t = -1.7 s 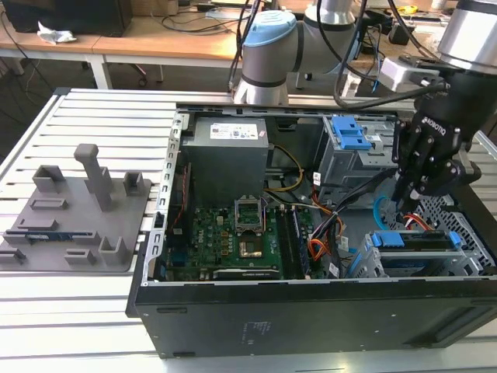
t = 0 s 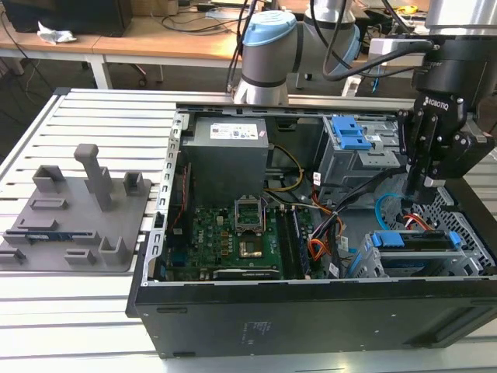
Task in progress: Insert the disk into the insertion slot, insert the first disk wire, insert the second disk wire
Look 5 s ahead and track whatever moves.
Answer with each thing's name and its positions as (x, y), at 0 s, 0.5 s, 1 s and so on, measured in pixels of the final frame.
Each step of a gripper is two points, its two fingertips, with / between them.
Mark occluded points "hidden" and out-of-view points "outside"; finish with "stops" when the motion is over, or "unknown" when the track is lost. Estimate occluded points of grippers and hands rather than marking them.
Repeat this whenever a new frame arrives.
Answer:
gripper: (411, 193)/(420, 200) (409, 193)/(417, 201) (404, 192)/(413, 199) (400, 193)/(409, 201) (403, 194)/(412, 201) (403, 195)/(412, 203) (403, 198)/(413, 206) (401, 197)/(410, 206) (402, 200)/(405, 203) (401, 200)/(404, 203) (406, 201)/(409, 203)

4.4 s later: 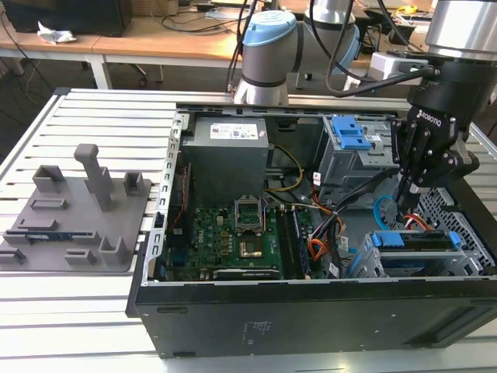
gripper: (401, 200)/(404, 203) (403, 201)/(406, 203) (413, 201)/(416, 204) (415, 206)/(418, 209) (412, 204)/(415, 207) (414, 209)/(416, 212) stops

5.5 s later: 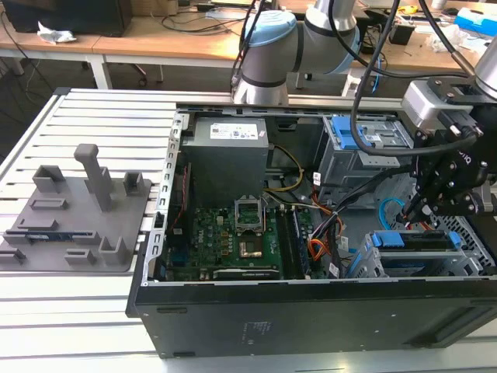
gripper: (412, 212)/(414, 216) (412, 212)/(414, 216) (412, 212)/(414, 216) (413, 213)/(415, 217) (416, 215)/(418, 219) (418, 214)/(420, 218) (421, 219)/(423, 223) stops

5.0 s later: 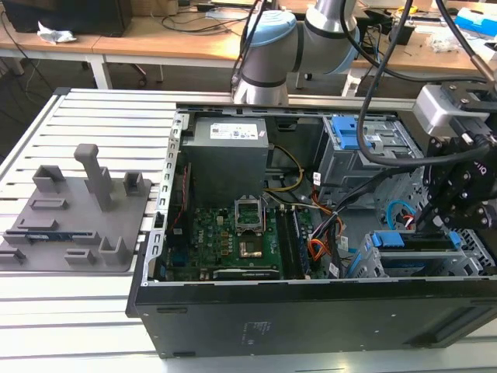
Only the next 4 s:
gripper: (423, 222)/(425, 226) (422, 223)/(424, 227) (422, 224)/(424, 228) (422, 224)/(424, 228) (421, 225)/(423, 229) (420, 226)/(422, 230) (419, 227)/(421, 231) (417, 226)/(422, 236) (424, 209)/(434, 231)

